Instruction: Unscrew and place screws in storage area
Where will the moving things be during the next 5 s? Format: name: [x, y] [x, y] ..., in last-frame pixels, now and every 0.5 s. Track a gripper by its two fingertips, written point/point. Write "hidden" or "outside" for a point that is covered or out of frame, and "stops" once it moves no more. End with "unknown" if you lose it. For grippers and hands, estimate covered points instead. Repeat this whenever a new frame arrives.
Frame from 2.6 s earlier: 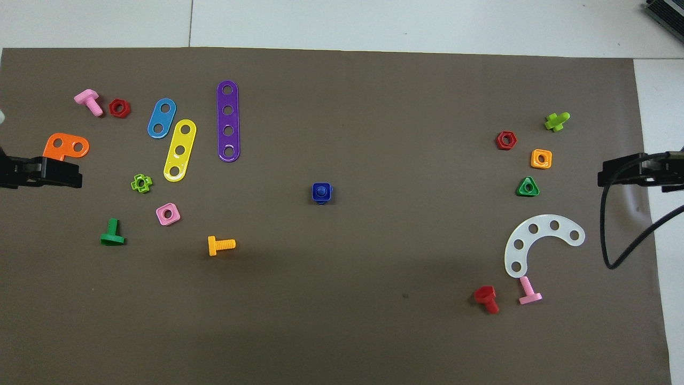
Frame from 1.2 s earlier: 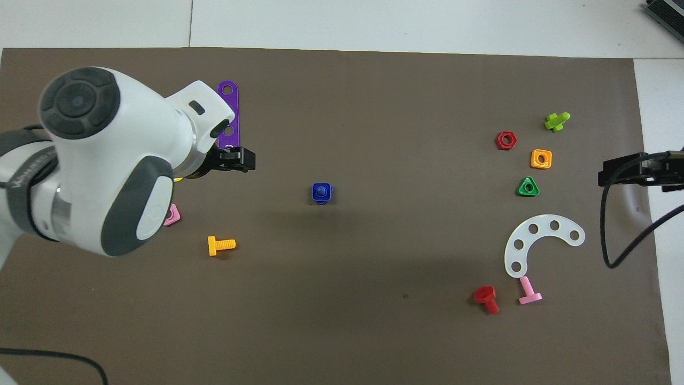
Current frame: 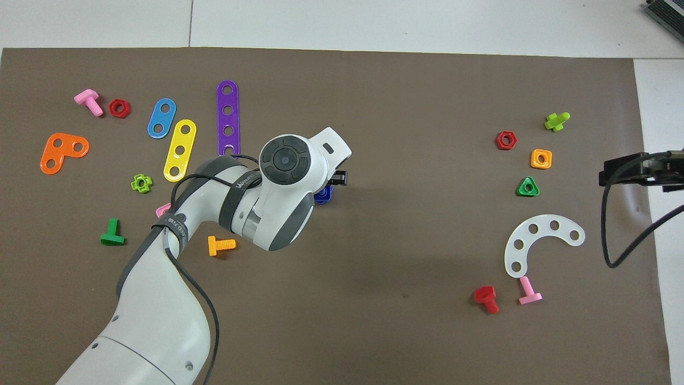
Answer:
blue square nut: [322, 192] [322, 192] [321, 191] [304, 179] [270, 177] [234, 188] [216, 184] stops
robot's left gripper: [336, 178]/[303, 176] [335, 187]/[308, 185] [329, 188]/[311, 187] [330, 178]/[311, 178] [273, 169]/[253, 171] [246, 185]/[229, 185] [229, 181]/[212, 180] [231, 176]/[195, 173] [162, 173]/[119, 172] [103, 185]/[52, 183] [64, 209]/[5, 207]
robot's right gripper: [665, 183]/[605, 178] [666, 183]/[605, 178] [666, 183]/[605, 178] [666, 183]/[606, 178] [667, 183]/[606, 178] [667, 184]/[607, 178] [649, 180]/[589, 175] [503, 164]/[452, 158] [378, 169]/[337, 162] [336, 177]/[299, 173] [332, 183]/[306, 182]

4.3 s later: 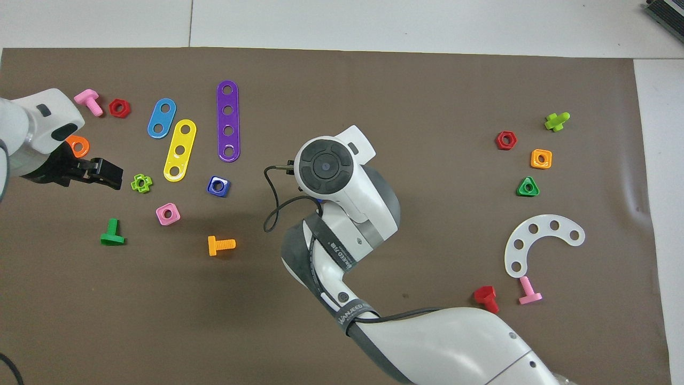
blue screw: [320, 192] hidden hidden hidden hidden [434, 139] [481, 154] [488, 174] [494, 184] stops
robot's left gripper: [121, 183]/[73, 181] [73, 203]/[16, 202] [68, 205]/[9, 203] [75, 195]/[16, 192] [65, 181]/[2, 179] [64, 175]/outside [71, 184]/[8, 186] [79, 190]/[19, 192] [82, 186]/[23, 189] [82, 187]/[24, 190] [93, 191]/[36, 194]
robot's right gripper: [345, 175]/[307, 170] [332, 181]/[301, 180] [330, 185]/[312, 185] [325, 186]/[317, 186] [326, 179]/[318, 179] [419, 133]/[411, 132] [490, 148]/[482, 148] [494, 170]/[487, 170] [502, 177]/[494, 178] [510, 178]/[492, 179] [564, 161]/[521, 158]

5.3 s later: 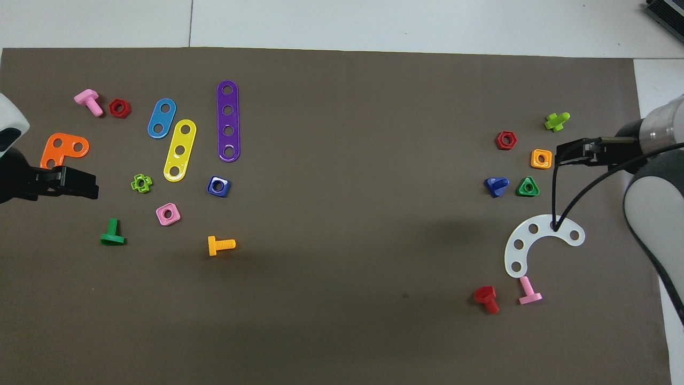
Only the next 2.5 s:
robot's right gripper: [609, 164]/[559, 160] [660, 185]/[604, 181] outside/[628, 192] [682, 198]/[621, 195] [678, 198]/[617, 195] [676, 195]/[614, 193]

